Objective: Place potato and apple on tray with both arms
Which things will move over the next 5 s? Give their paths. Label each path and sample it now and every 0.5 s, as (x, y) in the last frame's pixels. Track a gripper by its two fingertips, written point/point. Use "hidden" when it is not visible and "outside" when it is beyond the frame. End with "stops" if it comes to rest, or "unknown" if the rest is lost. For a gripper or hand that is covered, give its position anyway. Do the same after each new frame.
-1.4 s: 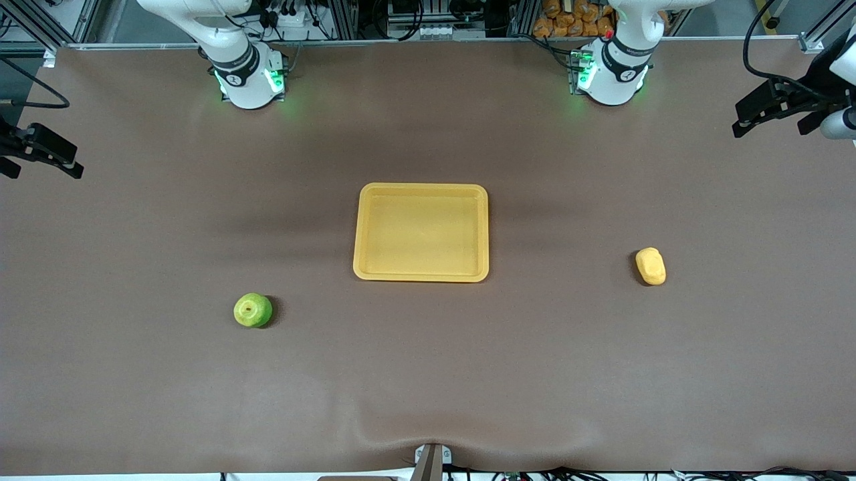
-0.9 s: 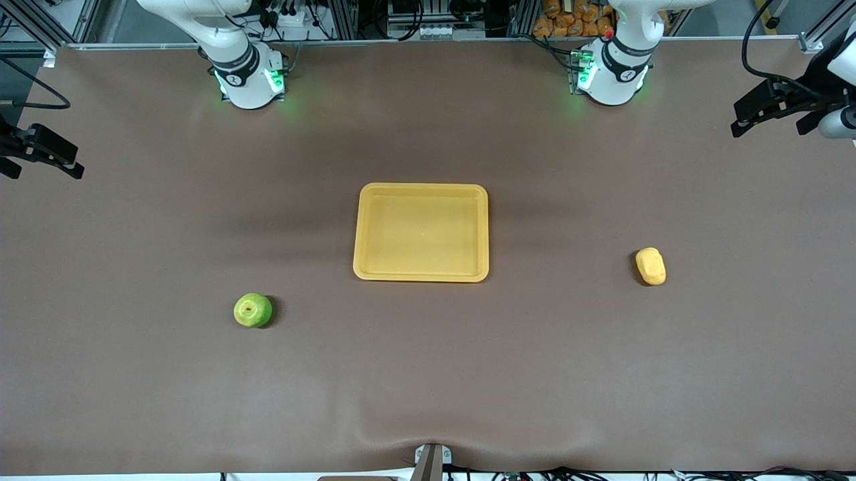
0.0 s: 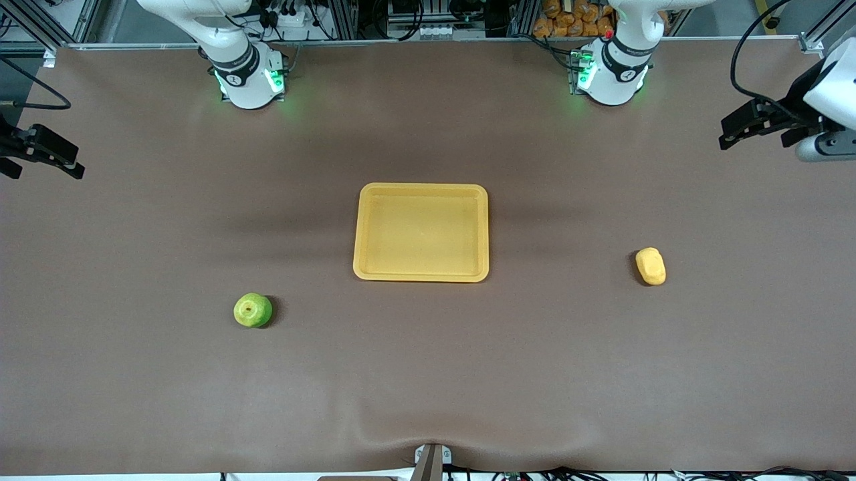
robot's left gripper: (728, 149)/(787, 146) (725, 175)/(779, 170) (708, 204)/(757, 199) (690, 223)/(736, 219) (676, 251)/(717, 246) (665, 266)/(703, 262) (656, 275)/(691, 269) (648, 277)/(682, 271) (646, 277)/(680, 272) (646, 277)/(676, 272) (648, 278)/(667, 275)
robot's right gripper: (23, 174)/(81, 174) (22, 175)/(80, 175) (19, 175)/(76, 176) (31, 188)/(86, 189) (47, 201)/(100, 202) (64, 219)/(115, 219) (83, 237)/(132, 236) (112, 255)/(159, 253) (133, 266)/(178, 263) (161, 269)/(202, 266) (187, 279)/(227, 277)

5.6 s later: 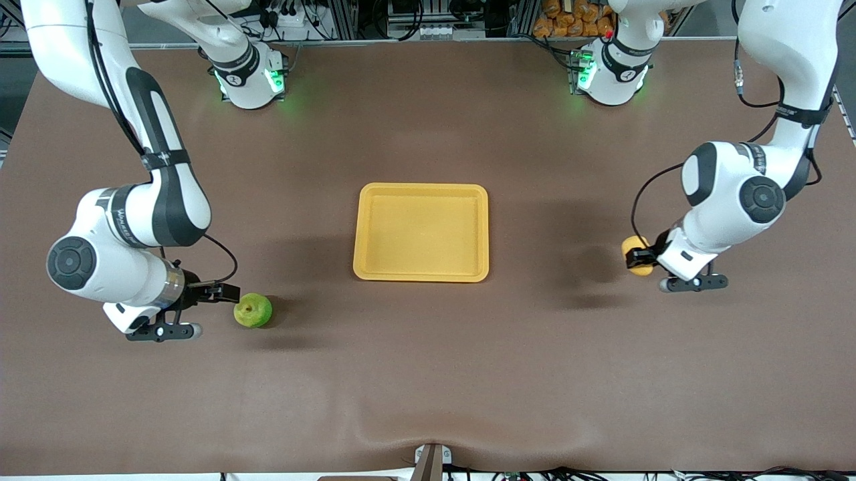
yellow potato: (638, 255) (600, 252) (560, 244) (507, 239) hidden hidden hidden (468, 235) stops
green apple: (253, 310) (253, 310) (253, 310) (253, 310) (253, 310) (249, 307) (245, 303) (241, 299) (258, 282) (312, 266) (361, 249)
robot's left gripper: (633, 268)/(654, 267) (594, 263)/(614, 263) (551, 255)/(572, 256) (496, 246)/(517, 248) (469, 245)/(490, 248) (458, 241)/(478, 245) (458, 239)/(478, 243) (452, 243)/(482, 246) (456, 248)/(492, 251) (504, 247)/(548, 243) (595, 236)/(644, 226)
robot's right gripper: (197, 301)/(236, 299) (217, 308)/(255, 305) (226, 310)/(262, 308) (234, 311)/(269, 310) (238, 313)/(269, 311) (236, 313)/(267, 311) (234, 310)/(265, 310) (225, 301)/(258, 300) (243, 283)/(276, 284) (294, 267)/(328, 267) (344, 251)/(378, 251)

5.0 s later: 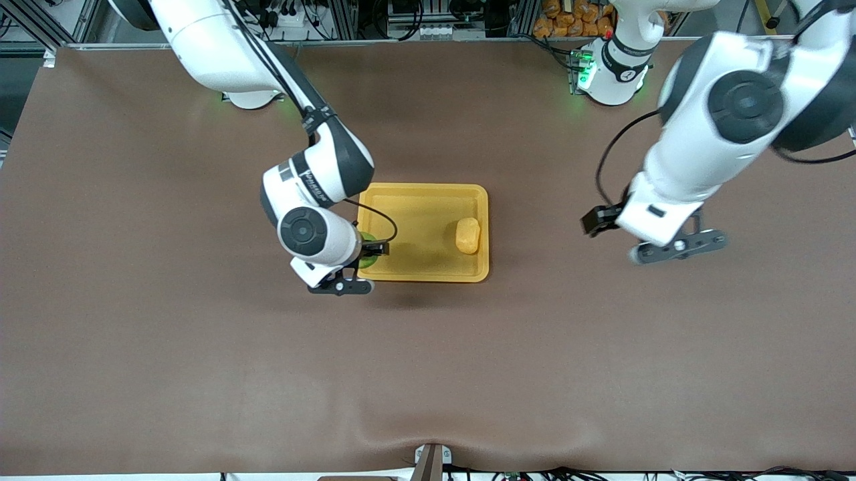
green apple: (361, 249) (376, 235) (383, 227) stops
robot's left gripper: (595, 236)/(644, 226) (632, 209)/(685, 198) (662, 200)/(717, 191) (677, 191)/(734, 182) (716, 171)/(777, 167) (717, 153)/(776, 151) stops
robot's right gripper: (344, 251)/(378, 251) (363, 238)/(394, 237) (370, 225)/(400, 225) (369, 224)/(400, 224) (368, 224)/(398, 225) (367, 224)/(402, 225) (361, 221)/(397, 222) (328, 233)/(369, 237) (256, 240)/(299, 251) (175, 230)/(217, 247) (88, 203)/(135, 218)

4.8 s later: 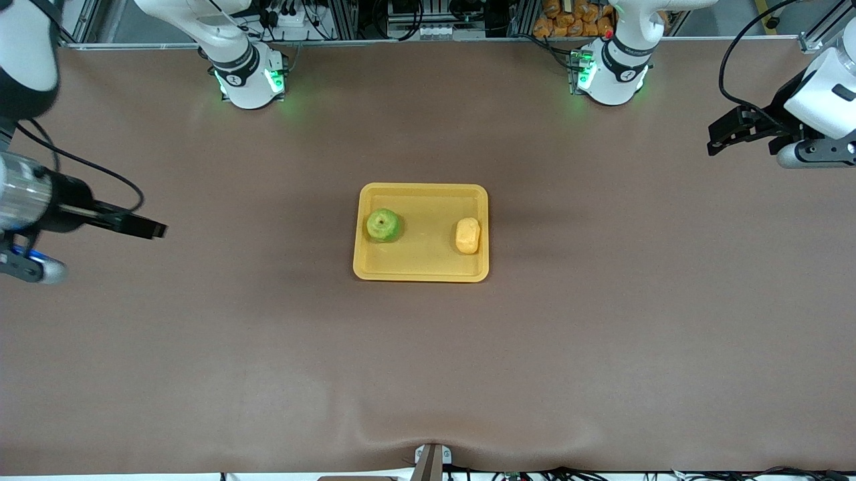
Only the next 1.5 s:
robot's left gripper: (716, 156)/(774, 154) (716, 156)/(774, 154) (721, 149)/(780, 147) (735, 147)/(796, 143)
robot's right gripper: (120, 215)/(165, 230) (58, 183)/(109, 196) (70, 154)/(121, 159) (49, 154)/(104, 152)

